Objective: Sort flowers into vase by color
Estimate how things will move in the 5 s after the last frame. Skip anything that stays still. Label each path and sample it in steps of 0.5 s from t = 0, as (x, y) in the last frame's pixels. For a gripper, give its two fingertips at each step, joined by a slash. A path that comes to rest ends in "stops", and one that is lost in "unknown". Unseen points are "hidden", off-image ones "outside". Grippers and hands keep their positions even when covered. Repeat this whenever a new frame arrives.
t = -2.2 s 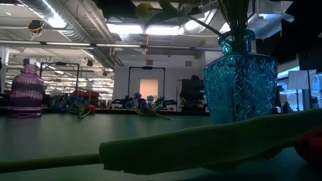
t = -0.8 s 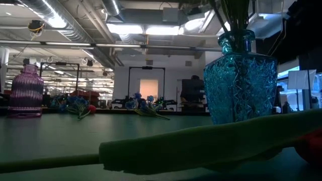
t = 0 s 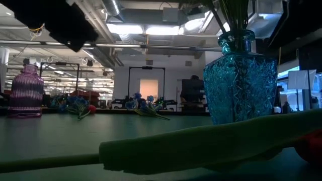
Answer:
red tulip with green leaves: (191, 147) (191, 147) (191, 147) (172, 135) (152, 123) (124, 99) (81, 58) (38, 16) hidden hidden hidden
robot's left gripper: (96, 38)/(85, 28) (158, 62)/(147, 41) (230, 99)/(258, 89) (228, 115)/(254, 118) (198, 155)/(203, 162) (93, 17)/(93, 16) outside outside (67, 3)/(67, 3) outside outside
robot's right gripper: (270, 43)/(271, 38) outside/(318, 50) outside outside outside outside outside outside outside outside/(311, 20) (298, 13)/(284, 29)

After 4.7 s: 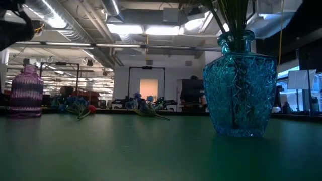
red tulip with green leaves: hidden hidden (29, 16) (34, 21) (40, 27) (47, 31) (48, 32) (48, 33) (46, 34) (43, 36) (42, 37)
robot's left gripper: outside outside outside outside outside outside (66, 20)/(67, 17) outside outside outside outside
robot's right gripper: (298, 10)/(287, 28) outside/(291, 21) outside outside outside outside outside outside outside outside outside

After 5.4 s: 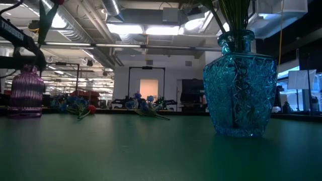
blue flower sprig: (70, 105) (70, 105) (70, 105) (70, 105) (70, 105) (80, 101) (95, 94) (90, 46) (72, 14) (68, 20) (66, 23)
robot's left gripper: outside outside outside (86, 52)/(86, 52) (76, 92)/(85, 92) (74, 114)/(84, 115) (91, 112)/(92, 112) (100, 41)/(101, 40) outside (74, 11)/(74, 10) (67, 4)/(67, 3)

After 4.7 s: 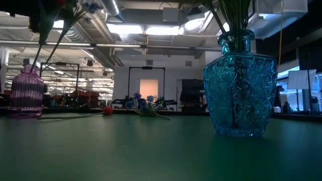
blue flower sprig: (69, 24) (64, 23) (59, 22) hidden hidden hidden hidden hidden hidden hidden hidden
robot's left gripper: (72, 16)/(73, 15) outside (68, 4)/(68, 3) (72, 10)/(72, 10) outside outside outside outside outside outside outside

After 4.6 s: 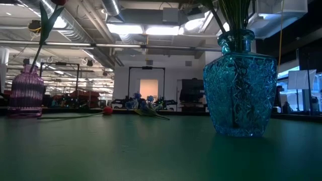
blue flower sprig: hidden hidden hidden hidden hidden (48, 10) (60, 14) (43, 3) (44, 8) (45, 13) (48, 18)
robot's left gripper: outside outside outside outside outside outside (69, 2)/(68, 0) outside (43, 29)/(42, 28) (48, 12)/(47, 11) (50, 24)/(49, 23)

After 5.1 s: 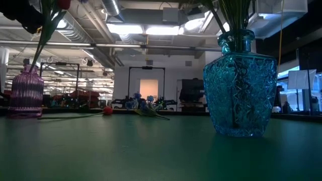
red tulip with green leaves: (46, 38) (46, 38) (46, 37) (45, 37) (46, 37) (47, 38) (44, 36) (33, 26) (37, 31) stops
blue flower sprig: (49, 19) (45, 17) (46, 17) (48, 18) (51, 18) (54, 18) (53, 18) (47, 25) (51, 26) stops
robot's left gripper: (50, 24)/(49, 23) (46, 16)/(45, 14) (47, 18)/(46, 17) (47, 23)/(46, 22) (51, 22)/(50, 21) (54, 22)/(53, 21) (55, 11)/(55, 9) (47, 27)/(46, 26) (50, 29)/(50, 28) (53, 27)/(52, 25) (53, 30)/(53, 28)

